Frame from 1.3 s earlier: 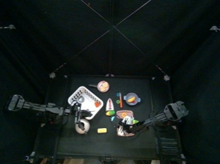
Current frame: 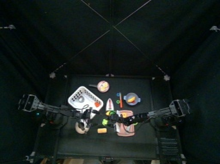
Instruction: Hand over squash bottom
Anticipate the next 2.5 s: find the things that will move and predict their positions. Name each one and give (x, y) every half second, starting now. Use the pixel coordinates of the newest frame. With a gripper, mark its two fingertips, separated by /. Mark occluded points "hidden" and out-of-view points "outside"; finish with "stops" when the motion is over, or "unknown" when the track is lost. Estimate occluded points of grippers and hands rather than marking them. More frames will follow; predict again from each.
left gripper: (101, 113)/(99, 124) (104, 115)/(102, 125) (106, 116)/(104, 127) (106, 117)/(104, 127) (106, 118)/(105, 126) (106, 119)/(105, 125)

